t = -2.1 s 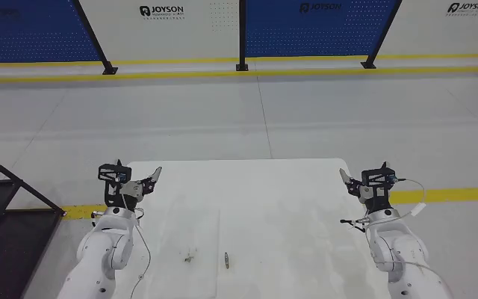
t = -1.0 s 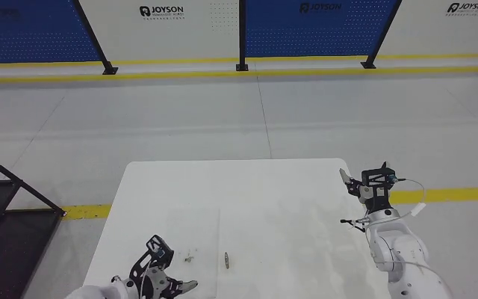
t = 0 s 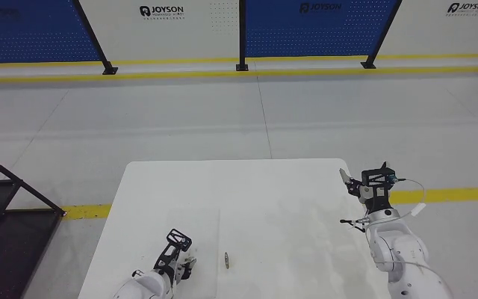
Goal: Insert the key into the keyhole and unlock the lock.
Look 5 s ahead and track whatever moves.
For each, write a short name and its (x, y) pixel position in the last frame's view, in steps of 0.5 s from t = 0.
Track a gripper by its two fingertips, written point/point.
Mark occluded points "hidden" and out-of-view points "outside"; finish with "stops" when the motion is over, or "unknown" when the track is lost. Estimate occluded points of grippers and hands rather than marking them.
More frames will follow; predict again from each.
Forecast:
small silver key: (189, 259) hidden hidden hidden (186, 247) stops
robot's left gripper: (178, 250)/(199, 263) (185, 251)/(195, 257) (187, 250)/(190, 252) (189, 247)/(189, 247) stops
robot's right gripper: (337, 170)/(384, 164) (337, 170)/(384, 164) (337, 170)/(384, 164) (337, 170)/(384, 164) (337, 170)/(384, 164) (334, 172)/(382, 166) (274, 223)/(312, 197) (232, 282)/(258, 242) (216, 282)/(244, 247) (218, 269)/(232, 251) (222, 261)/(227, 255)

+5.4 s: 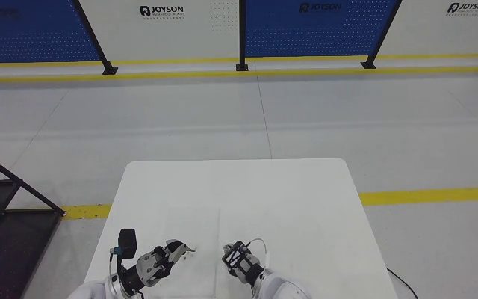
small silver key: (189, 250) (189, 250) (192, 244) (201, 229) (200, 226) (203, 224) (209, 220) (221, 218) (225, 218) (229, 217) (231, 216)
brass padlock: (227, 252) (237, 236) (246, 224) (253, 215) (258, 217) (257, 216) (252, 213) stops
robot's left gripper: (187, 244)/(187, 245) (187, 244)/(187, 245) (190, 241)/(190, 242) (195, 224)/(195, 224) (195, 220)/(195, 220) (196, 219)/(196, 219) (199, 213)/(199, 213) (214, 212)/(214, 212) (218, 214)/(218, 214) (221, 212)/(221, 212) (222, 210)/(222, 210)
robot's right gripper: (225, 250)/(226, 249) (236, 230)/(237, 229) (239, 220)/(239, 219) (249, 211)/(249, 210) (254, 214)/(254, 213) (254, 213)/(254, 213) (249, 207)/(249, 207) (245, 211)/(246, 210) stops

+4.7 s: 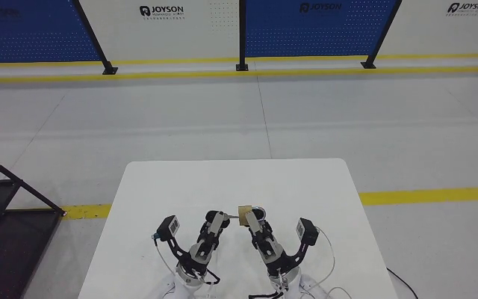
small silver key: (231, 217) (231, 216) (232, 215) (236, 217) (239, 218) (240, 219) (240, 223) stops
robot's left gripper: (222, 211)/(222, 211) (222, 209)/(222, 210) (223, 209)/(223, 210) (226, 211)/(226, 211) (231, 213)/(231, 214) (226, 208)/(221, 237) (231, 215)/(225, 231) (234, 218)/(231, 227) (233, 222)/(233, 222) stops

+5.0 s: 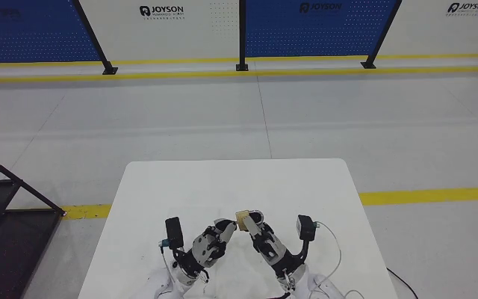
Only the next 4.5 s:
small silver key: (238, 223) (238, 225) (239, 225) (242, 222) (237, 224) (209, 251) (202, 260) (199, 265) (203, 263) (205, 262)
brass padlock: (249, 219) (248, 220) (250, 218) (253, 216) (247, 219) (215, 242) (206, 251) (202, 255) (205, 255) (207, 254)
robot's left gripper: (235, 221)/(235, 221) (235, 225)/(235, 226) (237, 226)/(238, 227) (219, 210)/(245, 247) (201, 220)/(208, 260) (173, 225)/(170, 246) (163, 223)/(163, 236) stops
robot's right gripper: (242, 216)/(243, 216) (243, 215)/(243, 215) (243, 216)/(244, 215) (248, 213)/(248, 212) (245, 208)/(245, 208) (208, 241)/(209, 240) (195, 255)/(195, 254) (187, 262)/(203, 251) (182, 271)/(213, 247) (185, 275)/(216, 248)

